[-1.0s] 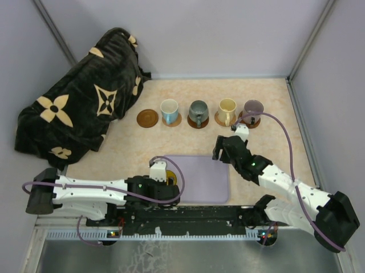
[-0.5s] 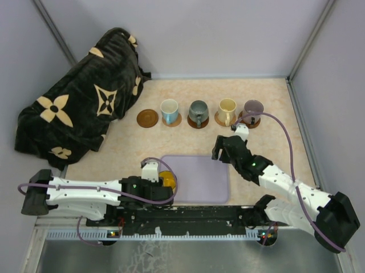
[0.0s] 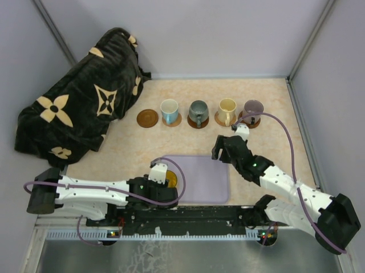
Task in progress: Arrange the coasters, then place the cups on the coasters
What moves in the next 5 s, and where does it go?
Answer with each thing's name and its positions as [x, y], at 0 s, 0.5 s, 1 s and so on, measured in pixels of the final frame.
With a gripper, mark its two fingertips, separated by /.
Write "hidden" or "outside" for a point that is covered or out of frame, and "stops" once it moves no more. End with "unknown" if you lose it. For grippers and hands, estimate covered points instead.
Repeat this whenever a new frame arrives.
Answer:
yellow glass mug: [168, 180] [168, 176] [168, 171] [159, 149] [145, 123] [149, 117] [148, 114] [146, 112] stops
robot's left gripper: [151, 193]/[162, 195] [158, 192]/[161, 193] [158, 190]/[160, 191] [151, 162]/[154, 163] [138, 137]/[140, 137] [145, 121]/[147, 121] [144, 121]/[146, 121] stops
robot's right gripper: [213, 150]/[228, 152] [213, 151]/[228, 153] [213, 152]/[228, 154] [215, 154]/[229, 156] [221, 162]/[234, 164] [224, 167]/[237, 169] stops

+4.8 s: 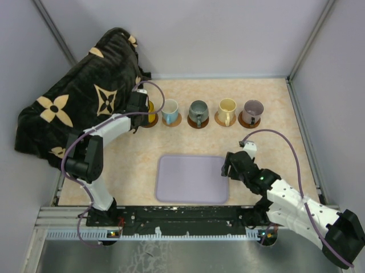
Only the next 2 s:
robot's left gripper: [142, 121]/[144, 121] [138, 121]/[146, 120] [135, 118]/[147, 117] [128, 120]/[140, 118] [119, 130]/[133, 128]
robot's right gripper: [223, 168]/[236, 170] [223, 168]/[236, 170] [223, 168]/[236, 170] [223, 168]/[237, 170] [243, 152]/[258, 158]

